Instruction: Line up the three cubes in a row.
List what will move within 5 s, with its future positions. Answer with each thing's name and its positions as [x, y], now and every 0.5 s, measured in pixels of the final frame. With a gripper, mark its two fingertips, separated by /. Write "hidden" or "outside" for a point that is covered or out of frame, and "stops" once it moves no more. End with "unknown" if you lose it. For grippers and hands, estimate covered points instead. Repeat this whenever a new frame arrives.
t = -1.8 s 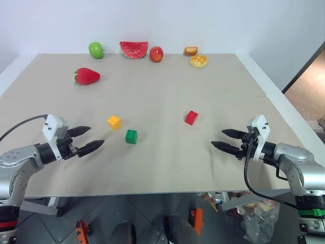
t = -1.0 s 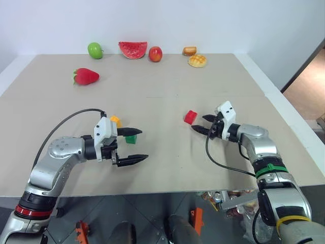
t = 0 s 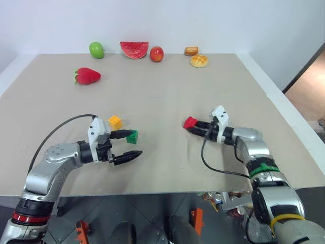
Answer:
red cube: [190, 123] [187, 140] [184, 147] [182, 144] stops
green cube: [132, 137] [131, 136] [131, 135] [131, 135] [131, 135] [132, 135] [132, 135] [132, 133] [141, 133] [159, 138] [162, 143]
left gripper: [134, 132]/[143, 151] [127, 132]/[134, 152] [122, 133]/[129, 154] [122, 134]/[128, 155] [120, 138]/[128, 158] [118, 142]/[128, 157] [122, 134]/[136, 145] [127, 131]/[142, 139] [137, 131]/[147, 137] [156, 134]/[163, 144] [159, 139]/[165, 150]
right gripper: [192, 122]/[185, 128] [190, 137]/[185, 145] [187, 143]/[183, 154] [185, 139]/[181, 150] [184, 138]/[183, 153] [189, 129]/[189, 150] [193, 118]/[191, 141] [193, 120]/[189, 142] [198, 121]/[193, 144] [210, 127]/[203, 150] [220, 131]/[212, 153]

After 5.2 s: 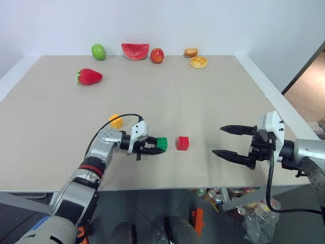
red cube: [183, 143] [184, 143] [184, 143] [180, 143] [177, 142] [175, 142] [177, 142] stops
green cube: [161, 144] [159, 143] [158, 143] [155, 143] [153, 142] [151, 142] [152, 142] stops
yellow cube: [116, 121] [118, 121] [118, 121] [114, 121] [112, 121] [111, 121] [115, 123] [121, 127] [125, 139] [127, 143] [128, 146]
left gripper: [159, 141]/[165, 151] [157, 138]/[162, 150] [154, 136]/[158, 153] [125, 137]/[132, 152] [106, 134]/[122, 140] [97, 127]/[114, 130] [105, 124]/[119, 128] [115, 127]/[126, 132] [122, 137]/[131, 145] [124, 141]/[131, 149] [125, 144]/[132, 154]
right gripper: [220, 129]/[212, 151] [218, 129]/[211, 150] [218, 127]/[211, 149] [210, 120]/[203, 142] [194, 119]/[188, 140] [194, 118]/[188, 139] [195, 117]/[188, 138] [194, 116]/[187, 138] [196, 124]/[191, 147] [198, 124]/[193, 147] [200, 124]/[196, 146]

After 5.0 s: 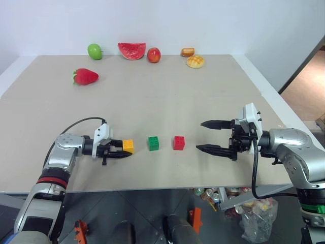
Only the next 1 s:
left gripper: [125, 144]/[132, 154] [130, 136]/[133, 154] [102, 152]/[105, 171]
right gripper: [200, 124]/[196, 146] [200, 124]/[196, 146] [204, 114]/[199, 137]

